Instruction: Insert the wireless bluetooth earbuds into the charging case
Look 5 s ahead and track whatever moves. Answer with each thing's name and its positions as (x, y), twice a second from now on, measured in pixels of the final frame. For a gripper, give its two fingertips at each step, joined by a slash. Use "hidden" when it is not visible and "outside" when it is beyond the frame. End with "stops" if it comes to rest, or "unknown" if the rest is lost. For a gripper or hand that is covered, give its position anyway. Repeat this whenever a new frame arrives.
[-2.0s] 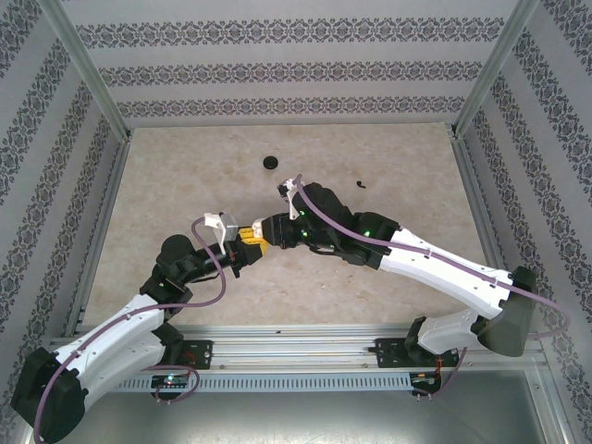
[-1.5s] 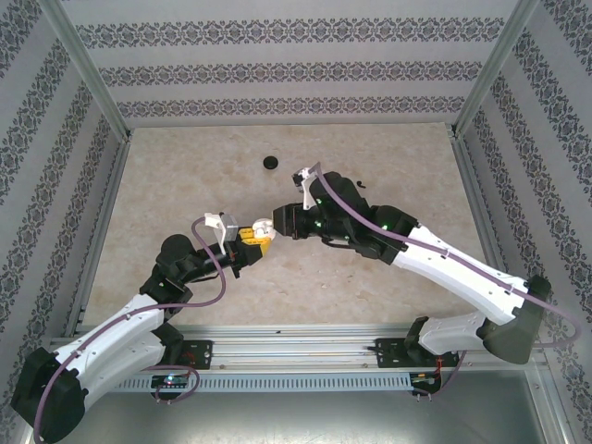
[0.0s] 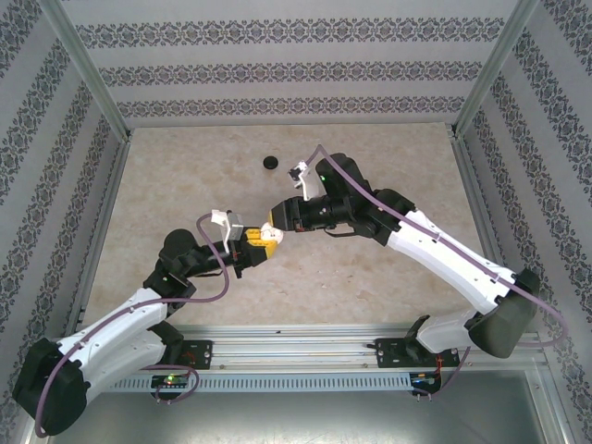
white charging case: (272, 233) (269, 228) (272, 226) (268, 252) hidden hidden hidden hidden (235, 297) stops
robot's left gripper: (274, 236)/(275, 241) (270, 229)/(272, 233) (274, 230)/(276, 232) (269, 253)/(273, 253) (256, 284)/(260, 284) (241, 294)/(247, 293) (225, 299)/(240, 296) (222, 264)/(241, 262) (234, 214)/(251, 212) (248, 177)/(264, 174) (257, 163)/(272, 161)
robot's right gripper: (269, 222)/(275, 221) (278, 232)/(286, 230) (296, 226)/(307, 226) (312, 236)/(323, 239) (305, 243)/(316, 246) (301, 247)/(312, 249) (300, 248)/(311, 250) (303, 242)/(315, 244) (312, 238)/(324, 241) (330, 223)/(343, 226) (329, 209)/(342, 213)

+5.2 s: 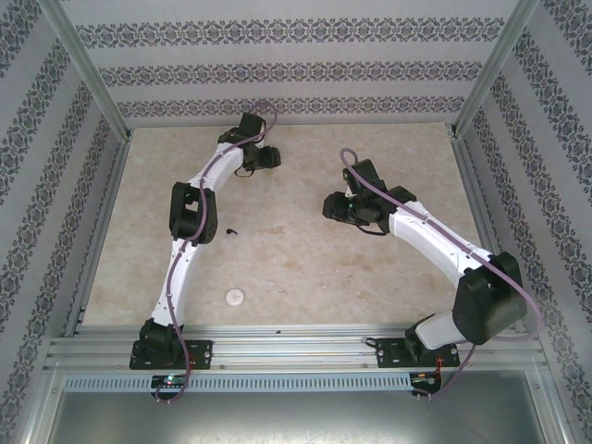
robot's left gripper: (258, 165)/(273, 162) (259, 163)/(273, 162) (260, 160)/(274, 159) (262, 164)/(275, 164) (274, 199)/(286, 200) (294, 246)/(305, 254) (285, 234)/(303, 251) (239, 241)/(261, 247) (232, 239)/(255, 243) stops
robot's right gripper: (328, 209)/(341, 213) (328, 210)/(341, 213) (328, 211)/(341, 214) (330, 210)/(343, 213) (332, 216)/(344, 220) (336, 224)/(348, 229) (335, 233)/(349, 236) (293, 253)/(309, 243) (290, 257)/(306, 243) (291, 259)/(305, 247) (292, 259)/(304, 252)

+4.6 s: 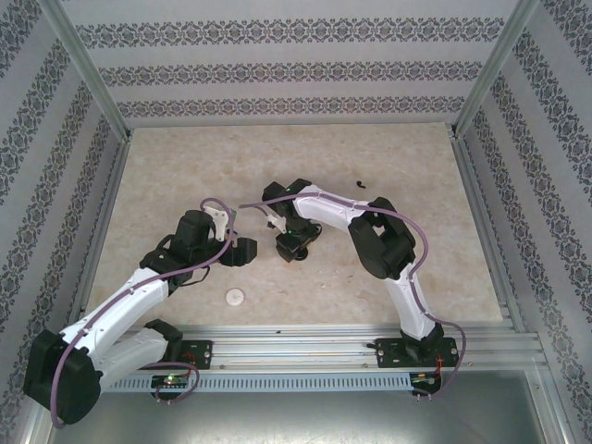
black charging case: (300, 253) (301, 259) (295, 226) (294, 222) (294, 218) (295, 214) (292, 212) (288, 209) (284, 204) (283, 207) (283, 209)
robot's left gripper: (231, 240)/(255, 245) (233, 237)/(255, 242) (248, 231)/(265, 237) (270, 223)/(285, 233) (284, 218)/(295, 226) (293, 215)/(297, 217) (290, 212)/(292, 214) (287, 211)/(288, 212) (285, 207)/(285, 208) (283, 208)/(285, 212) (271, 210)/(276, 216)
robot's right gripper: (292, 258)/(304, 248) (293, 260)/(306, 254) (287, 224)/(301, 225) (287, 217)/(300, 221) (286, 211)/(299, 216) (286, 209)/(299, 215) (295, 195)/(308, 202) (294, 195)/(301, 199) (286, 203)/(288, 204) (286, 205)/(288, 205) (287, 210)/(290, 210)

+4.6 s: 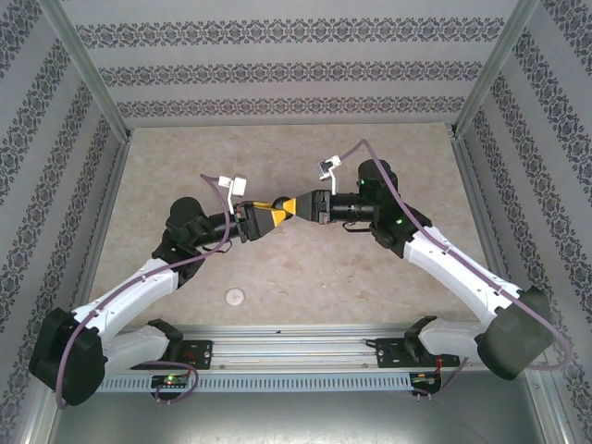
black charging case: (283, 208) (283, 210) (282, 211) (282, 212) (283, 211) (283, 211) (280, 215) (273, 222) (254, 226) (229, 238) (218, 249)
robot's left gripper: (281, 208)/(284, 213) (271, 210)/(276, 216) (275, 212)/(278, 217) (279, 212)/(281, 216) (280, 214)/(282, 217) (282, 215)/(284, 218) (281, 217)/(282, 219) (271, 229)/(273, 232) (257, 230)/(259, 233) (222, 245)/(226, 248) (214, 257)/(218, 259)
robot's right gripper: (286, 207)/(288, 207) (286, 211)/(289, 210) (285, 211)/(288, 210) (285, 212)/(288, 211) (286, 210)/(289, 209) (286, 211)/(289, 210) (284, 212)/(288, 211) (279, 213)/(285, 213) (278, 209)/(287, 210) (258, 212)/(271, 211) (218, 219)/(229, 212)

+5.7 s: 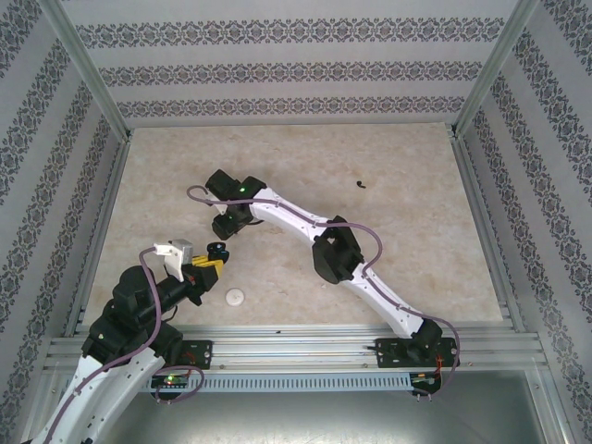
black charging case: (217, 253) (217, 253) (218, 253) (240, 253) (259, 238) (262, 228) (260, 224) stops
black earbud: (231, 231) hidden hidden (290, 249) hidden hidden hidden hidden hidden hidden hidden
robot's left gripper: (217, 260)/(220, 262) (217, 260)/(221, 262) (217, 260)/(221, 262) (239, 259)/(242, 261) (256, 244)/(259, 247) (260, 233)/(262, 236) (260, 228)/(261, 232) stops
robot's right gripper: (224, 232)/(236, 223) (226, 233)/(235, 226) (233, 232)/(237, 229) (283, 247)/(287, 245) (287, 215)/(291, 214) (265, 207)/(270, 204) (257, 212)/(261, 209) (255, 213)/(258, 209) (254, 209)/(257, 206) stops

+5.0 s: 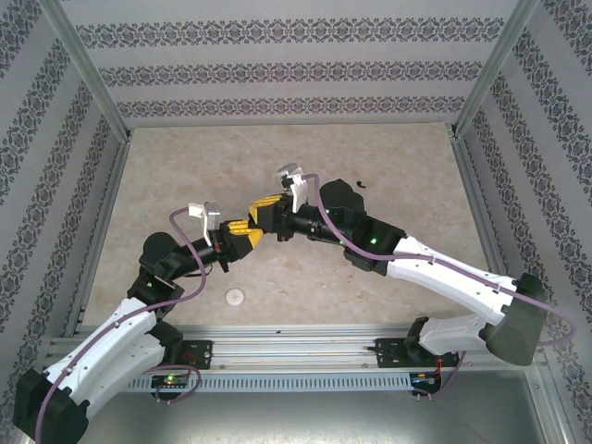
robot's right gripper: (251, 209)/(254, 207) (251, 220)/(254, 217) (251, 224)/(254, 221) (262, 198)/(266, 195) (269, 197)/(272, 195) (252, 209)/(255, 206) (249, 209)/(252, 207) (249, 214)/(252, 212) (248, 215)/(254, 211) (246, 217)/(255, 210) (266, 196)/(278, 189)

